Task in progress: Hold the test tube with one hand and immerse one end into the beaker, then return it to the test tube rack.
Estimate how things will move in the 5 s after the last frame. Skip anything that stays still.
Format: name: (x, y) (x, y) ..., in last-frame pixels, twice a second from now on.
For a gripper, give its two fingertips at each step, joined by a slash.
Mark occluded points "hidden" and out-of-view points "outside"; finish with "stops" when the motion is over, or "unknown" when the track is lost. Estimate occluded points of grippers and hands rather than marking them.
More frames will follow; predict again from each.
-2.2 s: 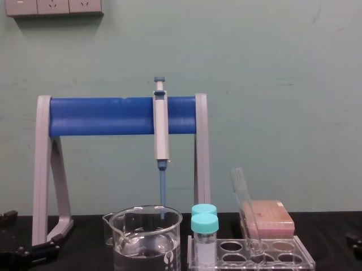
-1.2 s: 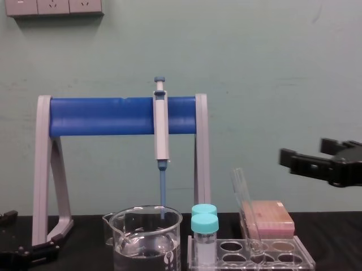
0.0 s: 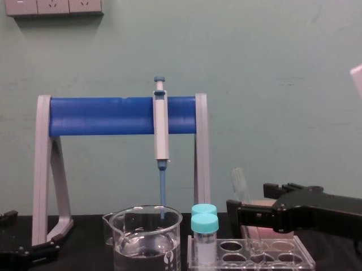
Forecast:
clear glass test tube: (252, 236) (252, 236) (252, 236) (252, 236) (252, 236) (253, 234) (257, 224) (257, 190) (261, 120) (266, 107) (267, 109)
right gripper: (228, 207)/(265, 190) (225, 209)/(261, 192) (222, 211)/(257, 193) (222, 211)/(252, 195) (231, 207)/(246, 200) (234, 204)/(246, 199) (241, 193)/(252, 188) (243, 159)/(254, 155) (250, 88)/(263, 86) (256, 75)/(269, 73) (257, 77)/(270, 75)

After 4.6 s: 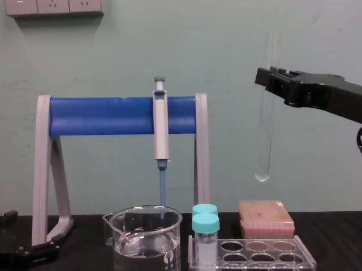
clear glass test tube: (268, 107) (267, 109) (266, 111) (254, 111) (199, 103) (180, 133) (162, 162) (147, 187) (149, 195) (151, 202) (152, 202)
right gripper: (257, 75)/(270, 73) (256, 77)/(269, 75) (255, 79)/(268, 77) (243, 79)/(256, 77) (188, 72)/(201, 69) (168, 101)/(181, 98) (148, 131)/(160, 127) (133, 156)/(145, 152) (134, 165)/(146, 161) (136, 172)/(148, 168) (138, 172)/(150, 167)

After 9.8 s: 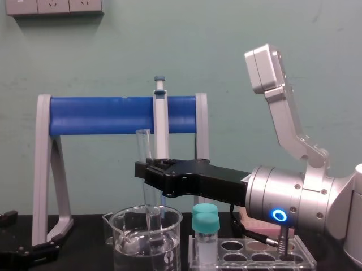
clear glass test tube: (151, 200) (151, 200) (180, 155) (208, 110) (236, 83) (262, 129) (275, 163) (270, 177) (266, 188) (264, 198) (261, 211)
right gripper: (136, 169)/(148, 165) (136, 169)/(148, 165) (167, 122)/(179, 119) (197, 76)/(210, 73) (227, 48)/(240, 46) (251, 97)/(265, 94) (264, 132)/(277, 128) (259, 145)/(272, 142) (255, 157)/(267, 153) (252, 166)/(264, 162) (249, 179)/(261, 174)

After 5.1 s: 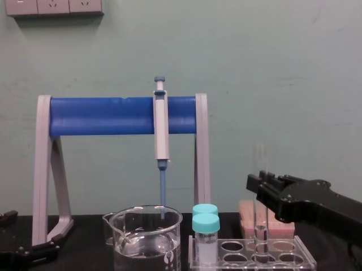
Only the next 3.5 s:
clear glass test tube: (261, 213) (259, 224) (258, 231) (258, 234) (255, 236) stops
right gripper: (249, 182)/(260, 177) (247, 193)/(257, 188) (245, 201)/(257, 196) (245, 205)/(256, 199) (239, 206)/(260, 197) (244, 188)/(278, 177) (299, 183)/(332, 172) (329, 199)/(361, 187)

